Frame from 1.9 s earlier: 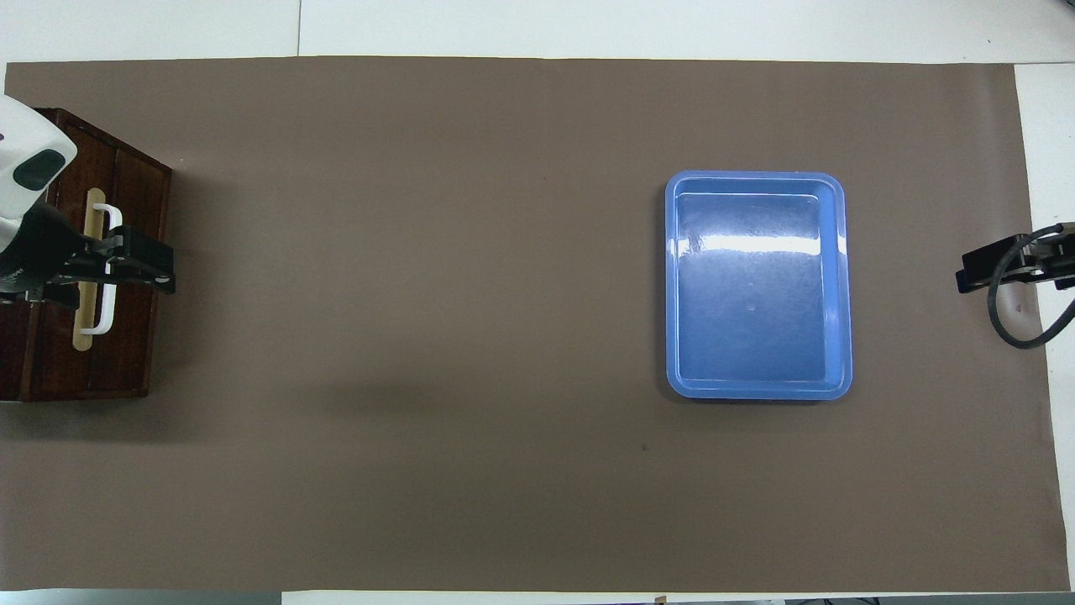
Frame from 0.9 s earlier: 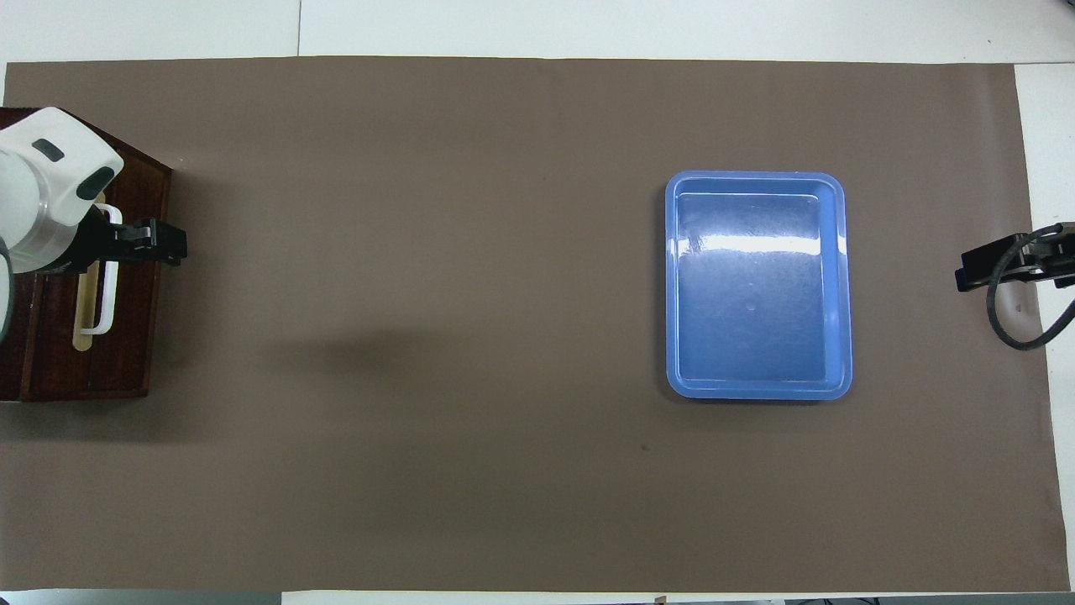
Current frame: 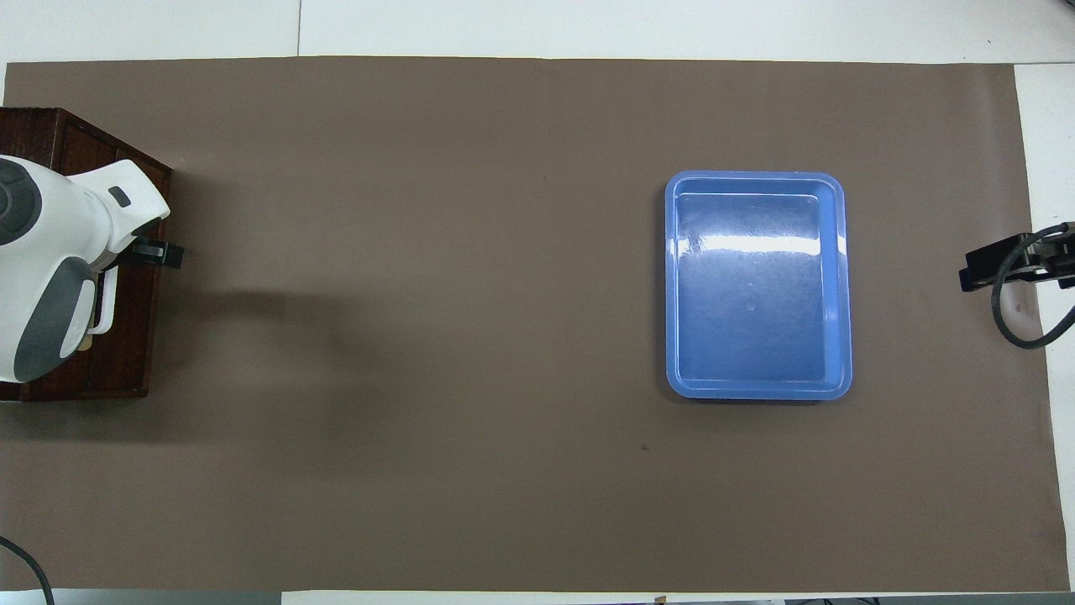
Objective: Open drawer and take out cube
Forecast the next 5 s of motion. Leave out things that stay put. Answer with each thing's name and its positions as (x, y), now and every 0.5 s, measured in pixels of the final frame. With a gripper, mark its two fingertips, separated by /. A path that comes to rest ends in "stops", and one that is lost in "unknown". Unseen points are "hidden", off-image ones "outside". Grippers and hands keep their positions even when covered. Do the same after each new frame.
wooden drawer with white handle: (87, 264) (89, 264) (100, 262) (116, 262) stops
yellow cube: hidden hidden hidden hidden (139, 271) (139, 271) (139, 271) (139, 271) (130, 258) (218, 246) (350, 262)
robot's left gripper: (159, 254)/(80, 240) (186, 266)/(113, 253) (234, 257)/(162, 251) (289, 260)/(218, 259) (246, 232)/(168, 249) (119, 206)/(69, 269) (100, 227)/(90, 298) (123, 238)/(125, 306) (115, 245)/(117, 285) (186, 223)/(193, 265) (330, 256)/(346, 295)
robot's right gripper: (1060, 277)/(969, 280) (1069, 278)/(977, 280) (1069, 278)/(977, 280) (1069, 278)/(977, 280) (1069, 278)/(977, 280) (1068, 277)/(977, 281) (1068, 277)/(977, 281) (1067, 276)/(976, 282) (1067, 276)/(976, 282) (1039, 292)/(951, 285) (816, 334)/(760, 278)

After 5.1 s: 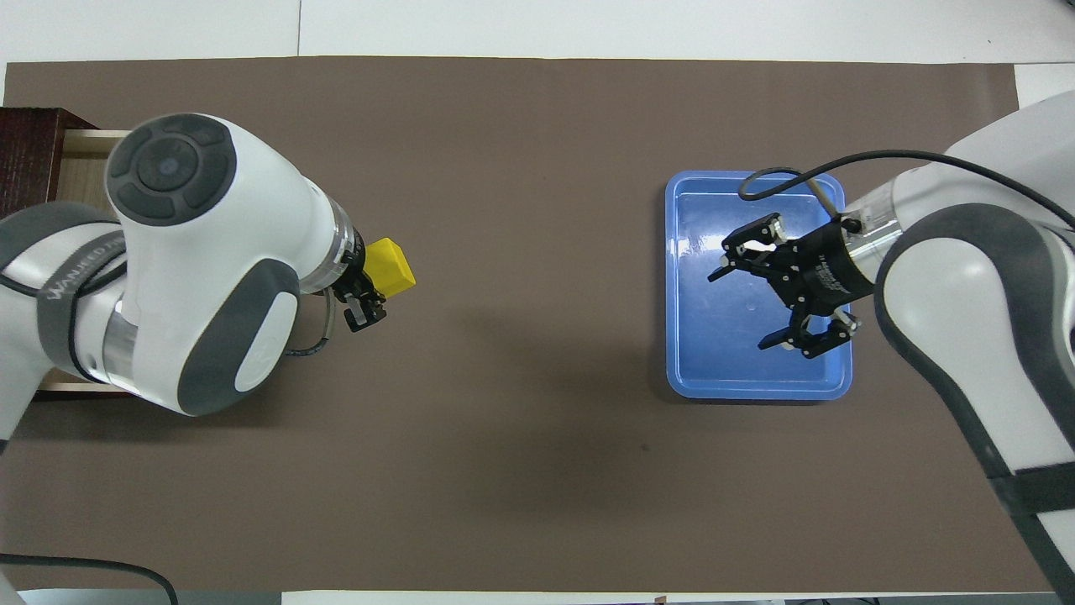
yellow cube: (386, 269) (453, 305) (479, 320) (479, 321) (475, 325) (473, 327) (475, 324) (479, 328) stops
robot's left gripper: (361, 260)/(378, 299) (440, 292)/(453, 333) (453, 308)/(465, 349) (452, 308)/(464, 348) (447, 312)/(459, 352) (448, 312)/(460, 352) (448, 312)/(460, 352) (450, 315)/(463, 355) (452, 322)/(464, 362) (452, 324)/(463, 364) (434, 298)/(455, 364)
robot's right gripper: (753, 340)/(707, 278) (600, 355)/(576, 290) (536, 338)/(526, 273) (516, 366)/(502, 297) (507, 380)/(494, 311) (510, 374)/(498, 304) (506, 368)/(494, 297) (494, 376)/(480, 305) (489, 362)/(480, 310) stops

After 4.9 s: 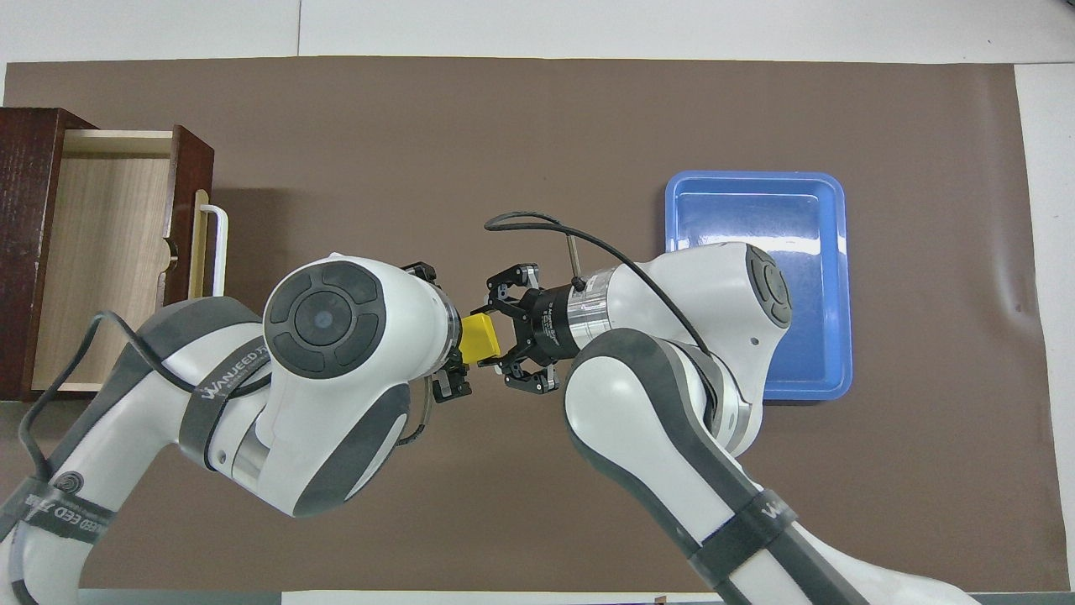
wooden drawer with white handle: (121, 262) (121, 262) (116, 262) (102, 263) (90, 264) stops
yellow cube: (477, 338) (517, 305) (671, 266) (755, 264) (776, 280) (769, 283) stops
robot's left gripper: (440, 304)/(458, 364) (310, 249)/(329, 318) (200, 238)/(207, 306) (129, 239)/(120, 308) (89, 241)/(77, 310) (83, 244)/(68, 312) (111, 255)/(81, 324) (144, 287)/(67, 338) (162, 311)/(73, 332) (164, 315)/(75, 334) (170, 318)/(81, 335)
robot's right gripper: (483, 358)/(475, 315) (526, 322)/(521, 279) (699, 263)/(695, 220) (771, 277)/(759, 240) (790, 296)/(776, 263) (782, 294)/(771, 261) (783, 301)/(764, 244) (801, 280)/(779, 218) (927, 287)/(876, 226) (1073, 298)/(987, 286) outside/(989, 278)

